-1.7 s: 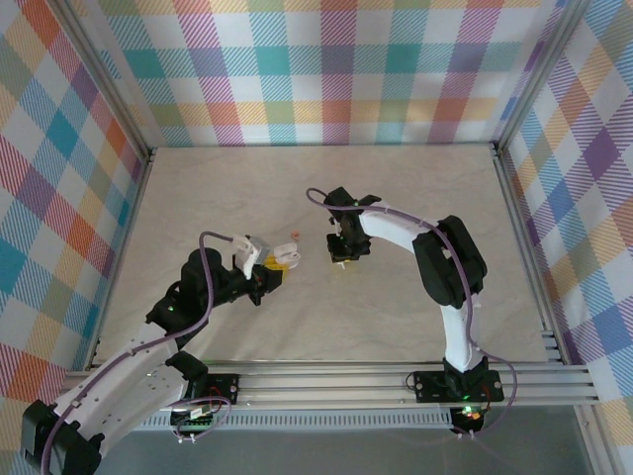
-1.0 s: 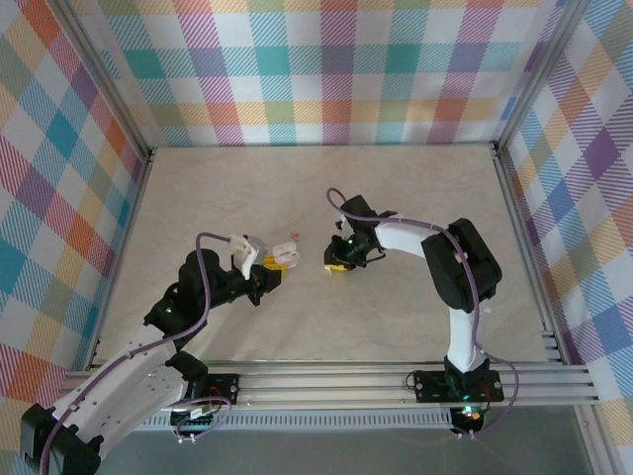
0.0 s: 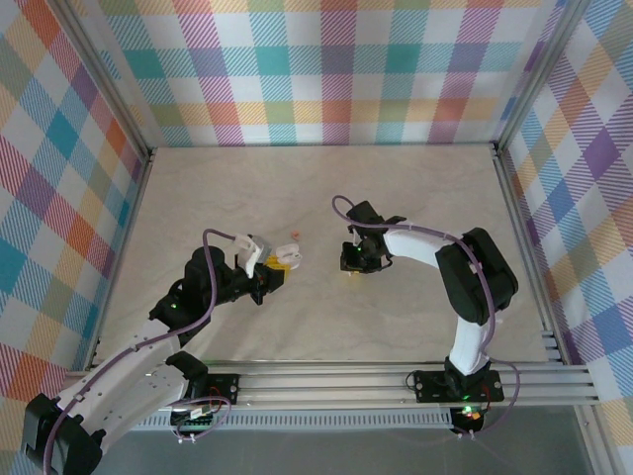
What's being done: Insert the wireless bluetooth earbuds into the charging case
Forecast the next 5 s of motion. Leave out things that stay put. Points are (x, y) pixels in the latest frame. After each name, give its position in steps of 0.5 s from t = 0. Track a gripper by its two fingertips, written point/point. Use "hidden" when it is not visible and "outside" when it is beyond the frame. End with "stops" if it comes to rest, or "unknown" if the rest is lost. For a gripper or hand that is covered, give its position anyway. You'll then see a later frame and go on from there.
white charging case: (288, 255) (289, 255) (292, 252) (293, 250) (294, 250) (301, 259) (307, 267) stops
white earbud: (350, 273) (335, 274) (325, 275) (327, 275) (333, 276) hidden hidden hidden (334, 277) stops
robot's left gripper: (285, 264)/(288, 267) (286, 264)/(290, 267) (289, 261)/(292, 264) (289, 257)/(292, 260) (288, 257)/(291, 260) (299, 267)/(302, 271) (302, 273)/(304, 278) stops
robot's right gripper: (345, 268)/(350, 269) (336, 270)/(339, 271) (323, 271)/(325, 272) (329, 267)/(334, 271) (348, 269)/(356, 273) (348, 278)/(360, 283) (337, 284)/(349, 289) (336, 282)/(347, 286) (331, 269)/(344, 273) (327, 270)/(341, 274) (327, 270)/(339, 274)

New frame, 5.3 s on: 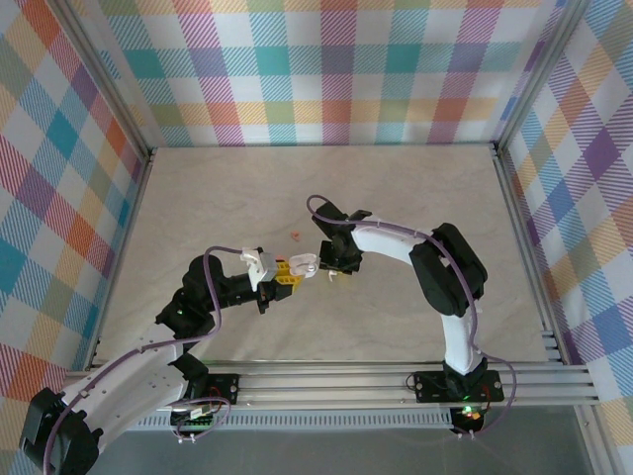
white charging case: (304, 265) (304, 265) (303, 265) (303, 260) (304, 254) (305, 248) hidden hidden hidden (301, 237) (302, 237)
robot's left gripper: (299, 272)/(301, 277) (299, 272)/(301, 277) (299, 273)/(301, 278) (298, 271)/(300, 276) (307, 265)/(309, 270) (307, 254)/(310, 259) (306, 248)/(309, 252) (304, 246)/(308, 250) (304, 247)/(307, 251) (302, 249)/(306, 253) (302, 244)/(305, 248)
robot's right gripper: (327, 268)/(338, 270) (327, 270)/(338, 272) (329, 270)/(338, 271) (338, 243)/(345, 244) (330, 227)/(338, 226) (315, 225)/(323, 224) (302, 231)/(310, 230) (300, 230)/(307, 229) (300, 232)/(307, 231) (296, 236)/(303, 234) (295, 236)/(302, 234)

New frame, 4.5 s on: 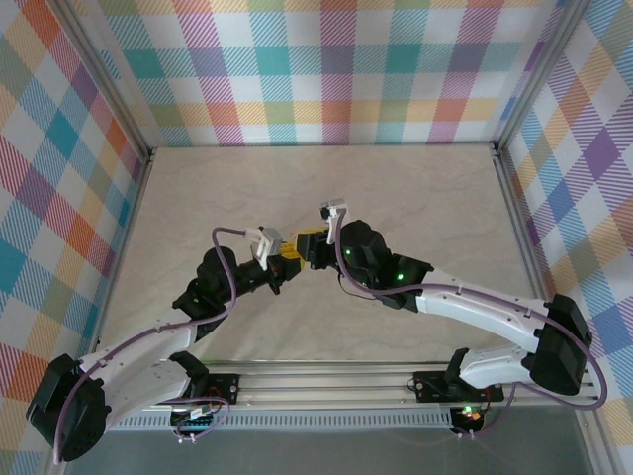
white charging case: (301, 237) (302, 237) (303, 236) (304, 236) (308, 236) (321, 243) (331, 252) (329, 248) (296, 221) (267, 217) (251, 223)
robot's left gripper: (302, 249)/(306, 253) (302, 244)/(305, 248) (302, 246)/(306, 250) (303, 245)/(306, 250) (304, 242)/(307, 247) (317, 249)/(319, 254) (328, 258)/(329, 263) (326, 250)/(328, 254) (295, 224)/(298, 226) (248, 221)/(251, 219) (248, 225)/(252, 222)
robot's right gripper: (297, 236)/(303, 234) (295, 236)/(302, 234) (295, 241)/(305, 238) (299, 242)/(314, 238) (311, 238)/(328, 233) (327, 213)/(344, 214) (318, 231)/(327, 234) (327, 242)/(334, 243) (347, 239)/(360, 244) (341, 240)/(356, 247) (337, 238)/(352, 243)

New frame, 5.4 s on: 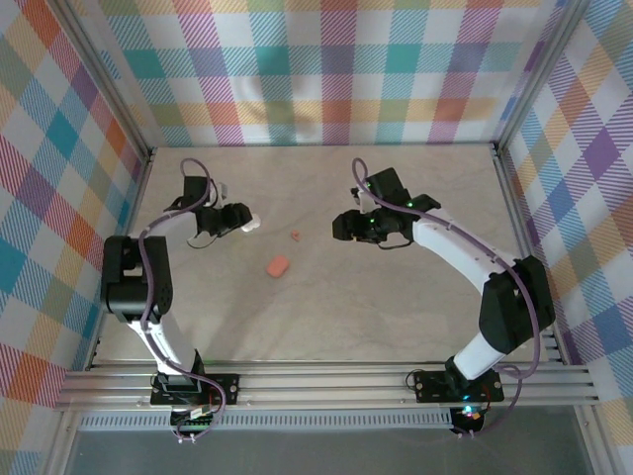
pink charging case: (278, 266) (278, 266) (278, 266) (278, 266) (278, 266) (278, 266) (279, 266) (290, 257) (311, 237) (319, 237) (322, 236)
robot's left gripper: (235, 225)/(248, 218) (222, 246)/(239, 239) (222, 281)/(240, 272) (223, 279)/(242, 270) (225, 276)/(243, 267) (224, 274)/(242, 265) (224, 275)/(243, 266) (239, 269)/(256, 265) (293, 258)/(311, 267) (310, 238)/(326, 245) (315, 234)/(324, 238)
robot's right gripper: (334, 233)/(350, 235) (300, 254)/(319, 245) (271, 262)/(290, 249) (270, 272)/(289, 255) (268, 274)/(287, 257) (265, 275)/(283, 257) (269, 270)/(282, 258) (277, 267)/(293, 260) (300, 232)/(317, 232) (309, 227)/(326, 229) (309, 229)/(325, 232)

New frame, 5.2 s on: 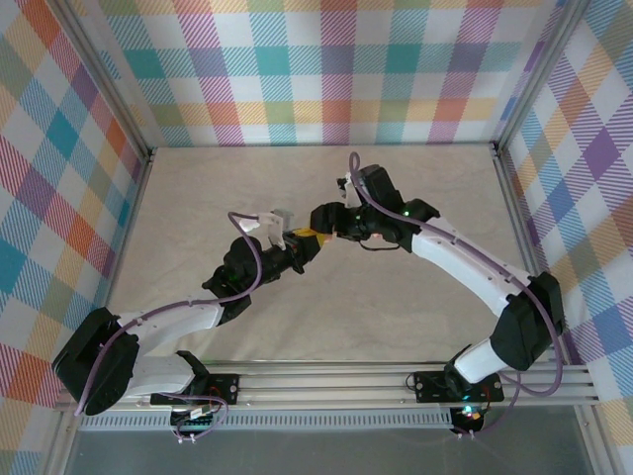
pink charging case: (321, 234) (312, 217) (312, 207) (315, 205) (316, 211) (317, 221) (316, 227) (313, 233) (311, 239) (310, 242) (309, 244)
robot's left gripper: (319, 232)/(321, 234) (305, 223)/(307, 224) (313, 210)/(314, 212) (313, 205)/(314, 207) (313, 214)/(317, 219) (295, 209)/(302, 219) (313, 227)/(316, 237) (320, 229)/(321, 232) (307, 239)/(308, 244) (308, 249)/(310, 254) (308, 252)/(310, 257)
robot's right gripper: (311, 224)/(327, 228) (329, 209)/(347, 211) (320, 212)/(327, 212) (323, 207)/(325, 206) (324, 215)/(325, 214) (327, 222)/(328, 220) (330, 224)/(332, 221) (330, 225)/(332, 223) (331, 238)/(341, 223) (321, 252)/(326, 238) (321, 233)/(330, 228)

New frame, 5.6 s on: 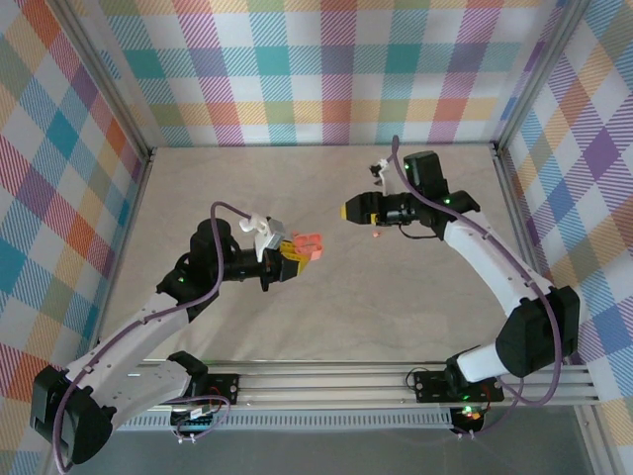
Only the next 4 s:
robot's right gripper: (342, 213)/(354, 214) (359, 223)/(372, 218) (371, 237)/(380, 227) (376, 240)/(383, 229) (377, 239)/(380, 234) (361, 246)/(363, 245) (337, 267)/(338, 268) (341, 274)/(343, 275) (345, 272)/(352, 275)

